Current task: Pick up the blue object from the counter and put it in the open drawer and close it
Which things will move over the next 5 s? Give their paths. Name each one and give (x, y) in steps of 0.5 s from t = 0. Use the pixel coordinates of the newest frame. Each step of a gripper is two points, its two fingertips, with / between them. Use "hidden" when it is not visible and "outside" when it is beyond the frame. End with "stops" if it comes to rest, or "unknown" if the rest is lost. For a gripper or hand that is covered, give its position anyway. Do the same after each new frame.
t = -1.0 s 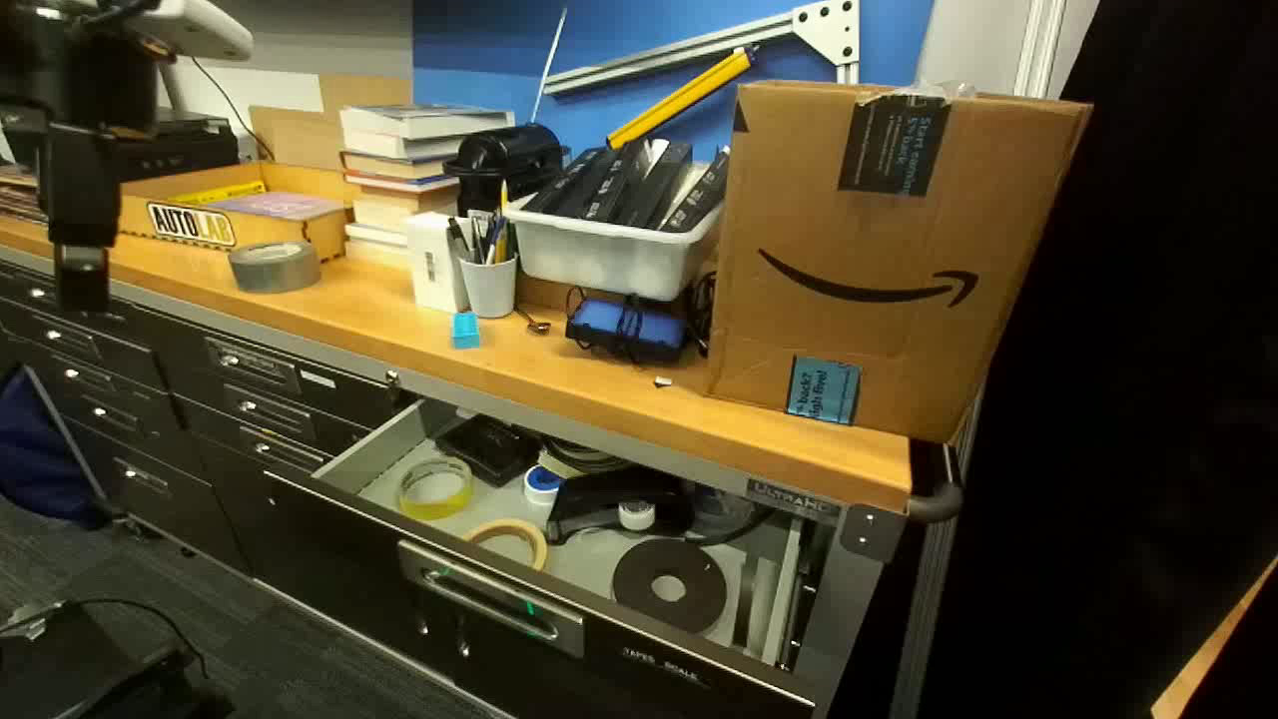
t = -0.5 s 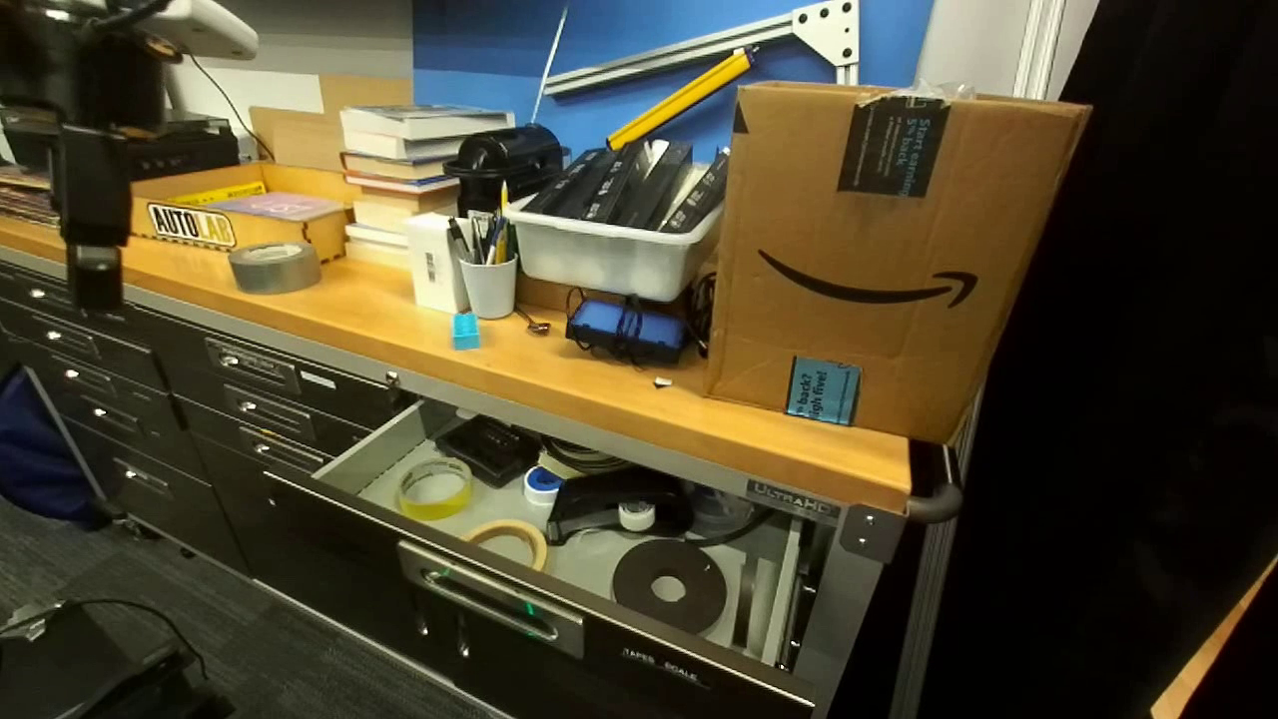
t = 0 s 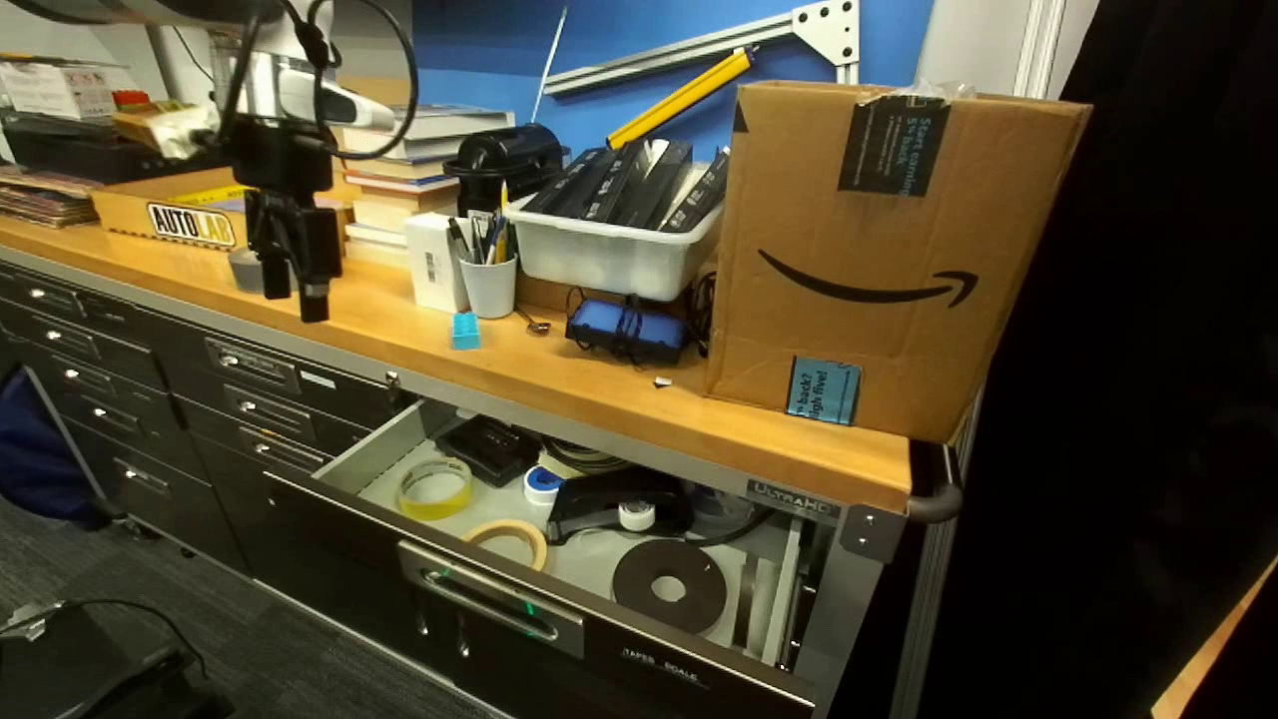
light blue toy brick: (465, 330) (465, 330) (465, 330) (465, 330) (467, 330) (469, 331) (459, 352) (444, 416) (428, 485) stops
gripper: (315, 319)/(280, 299) (398, 320)/(360, 299) (459, 317)/(419, 296) (488, 328)/(447, 306) (491, 341)/(450, 319) (467, 350)/(442, 334) (441, 359)/(427, 347) (414, 401)/(402, 386) (401, 462)/(384, 419) (341, 543)/(333, 484) (307, 611)/(309, 547)

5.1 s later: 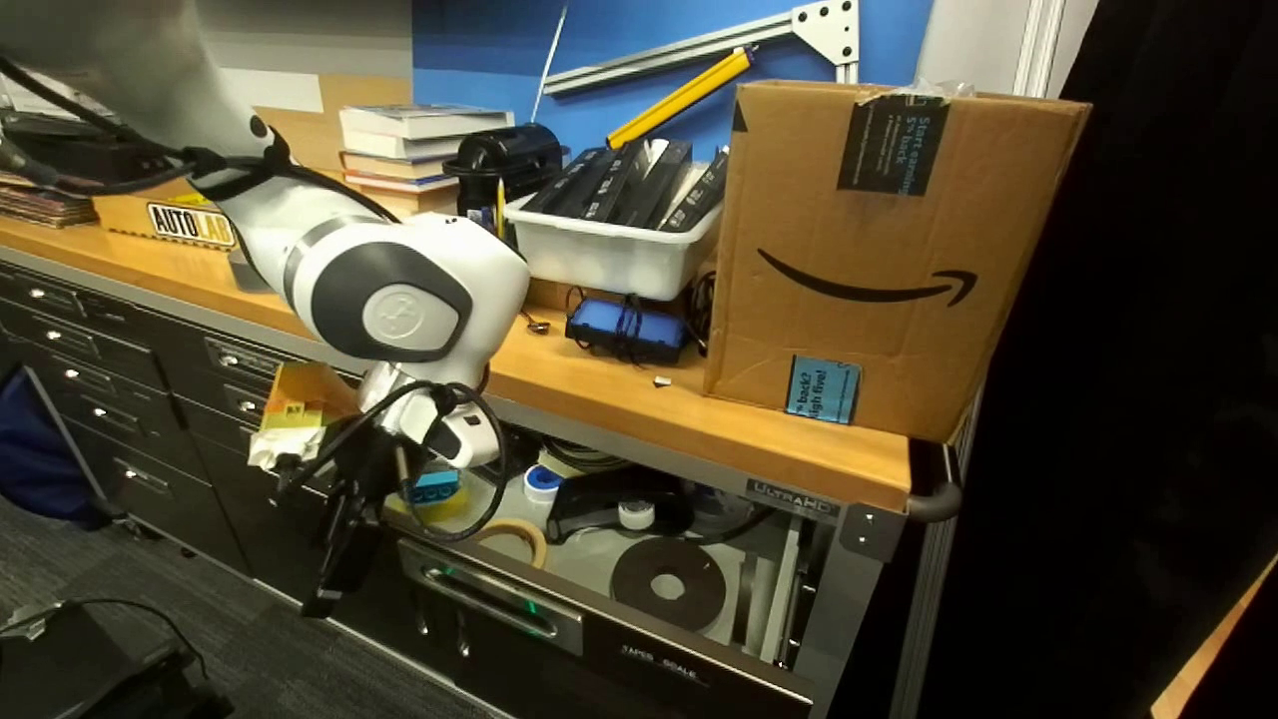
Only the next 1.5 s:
light blue toy brick: (431, 485) (471, 449) hidden hidden
black drawer with metal handle: (557, 549) (588, 520) (607, 497) (607, 497)
gripper: (313, 614)/(316, 550) (392, 566)/(404, 508) (457, 524)/(476, 469) (484, 497)/(506, 437)

